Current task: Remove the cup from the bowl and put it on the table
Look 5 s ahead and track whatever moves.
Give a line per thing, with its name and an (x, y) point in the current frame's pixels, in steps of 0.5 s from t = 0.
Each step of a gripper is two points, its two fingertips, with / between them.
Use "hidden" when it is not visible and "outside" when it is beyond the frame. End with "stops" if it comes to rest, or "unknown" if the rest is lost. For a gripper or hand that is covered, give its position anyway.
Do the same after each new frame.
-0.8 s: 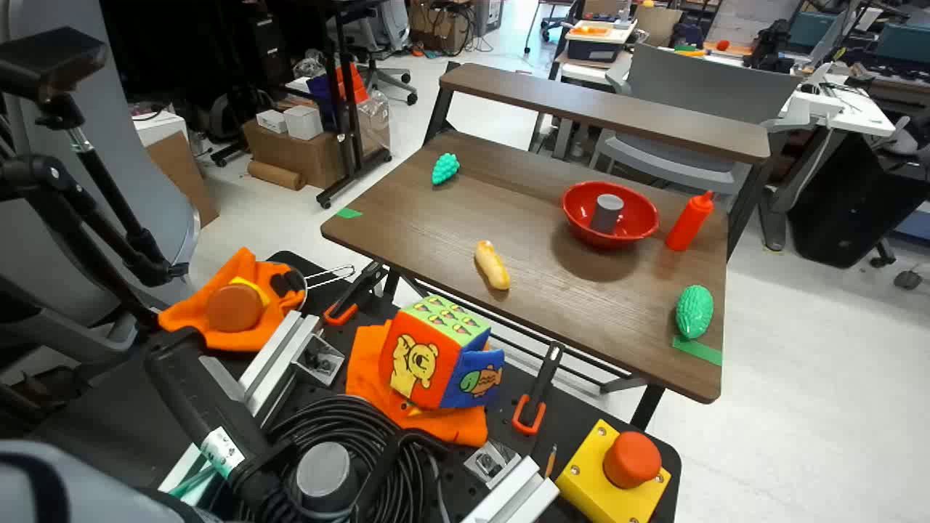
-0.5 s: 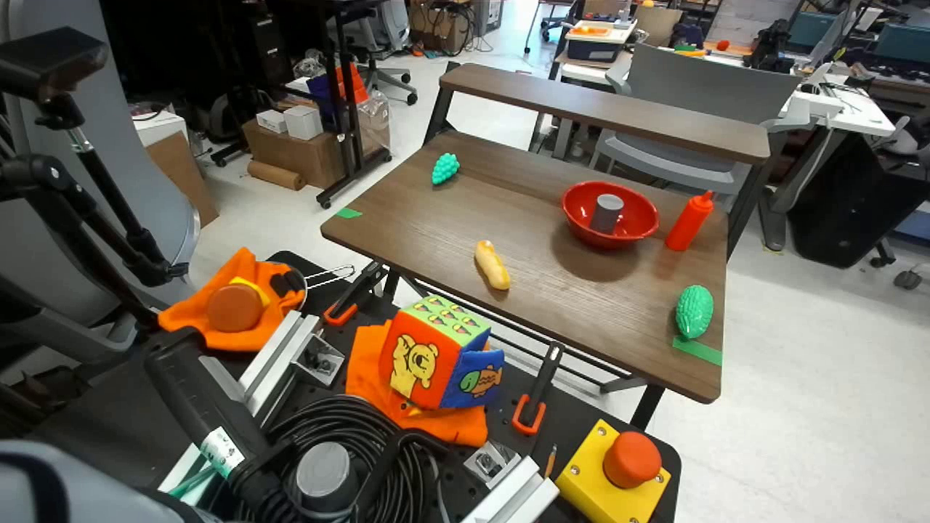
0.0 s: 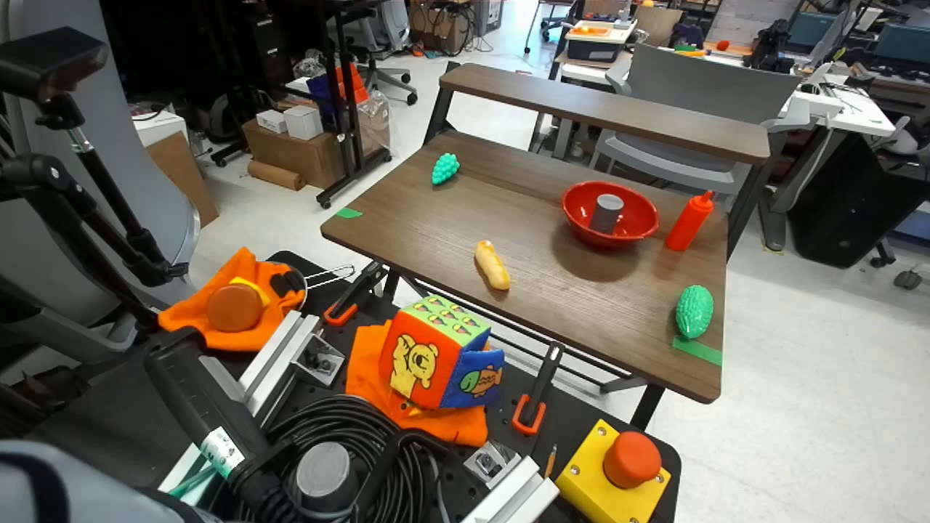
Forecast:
gray cup: (606, 214) (606, 214) (606, 214) (606, 214) (606, 214) (606, 214) (606, 213) (605, 212) (605, 211) (610, 220) (617, 232)
gripper: outside outside (632, 30)/outside (648, 94)/(586, 68) (667, 145)/(607, 127) (654, 177)/(597, 159) (641, 198)/(588, 181) (633, 211)/(583, 195) (619, 217)/(591, 208) (625, 187)/(600, 180) (635, 167)/(605, 158)

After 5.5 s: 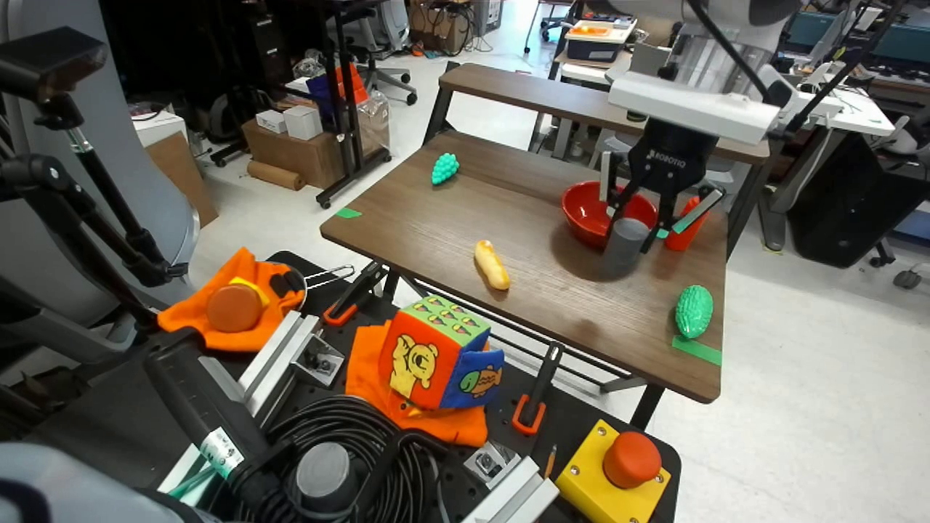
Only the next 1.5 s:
gray cup: (625, 245) (616, 293) (615, 301) (615, 301)
gripper: (643, 250)/(613, 237) (632, 304)/(604, 289) (643, 310)/(599, 285) (662, 287)/(599, 252)

